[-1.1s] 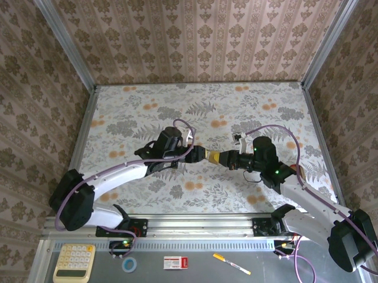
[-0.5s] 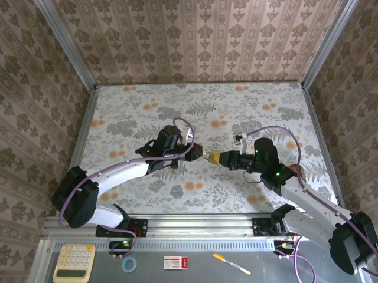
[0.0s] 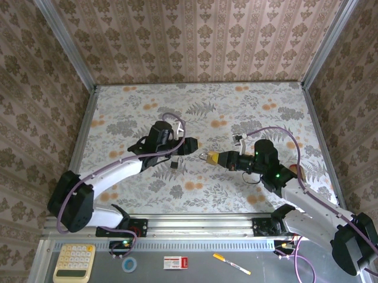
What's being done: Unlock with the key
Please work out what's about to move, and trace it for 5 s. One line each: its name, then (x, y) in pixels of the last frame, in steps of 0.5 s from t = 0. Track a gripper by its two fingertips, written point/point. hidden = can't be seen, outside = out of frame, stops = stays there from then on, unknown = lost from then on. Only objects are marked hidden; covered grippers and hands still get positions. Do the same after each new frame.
brass padlock with key: (210, 157) (206, 162) (207, 161) (210, 161) hidden hidden hidden hidden hidden (201, 167) (201, 166)
robot's left gripper: (191, 144)/(198, 144) (201, 143)/(206, 143) (207, 156)/(209, 156) (173, 139)/(183, 138) (146, 131)/(165, 132) (141, 137)/(161, 137) (139, 139)/(159, 139) (138, 139)/(157, 139) (146, 147)/(165, 149) (147, 152)/(167, 154) (148, 154)/(167, 156)
robot's right gripper: (213, 157)/(214, 157) (209, 160)/(210, 160) (210, 159)/(210, 160) (213, 160)/(214, 159) (213, 156)/(214, 154) (199, 166)/(200, 164) (198, 172)/(201, 162) (196, 169)/(208, 156) (200, 158)/(208, 155) stops

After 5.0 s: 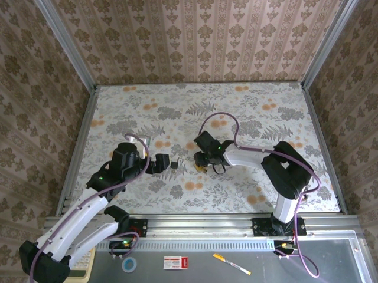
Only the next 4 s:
robot's left gripper: (148, 154)/(167, 156) (148, 154)/(167, 156) (140, 152)/(159, 152) (136, 155)/(155, 155) (133, 156)/(153, 156) (131, 156)/(151, 155) (114, 151)/(136, 148) (116, 142)/(136, 143) (112, 132)/(133, 131)
robot's right gripper: (199, 160)/(207, 158) (199, 157)/(211, 155) (197, 168)/(212, 162) (193, 169)/(206, 163) (199, 168)/(207, 165) (193, 162)/(212, 159) (253, 138)/(276, 140) (256, 138)/(276, 140) (256, 129)/(277, 131)

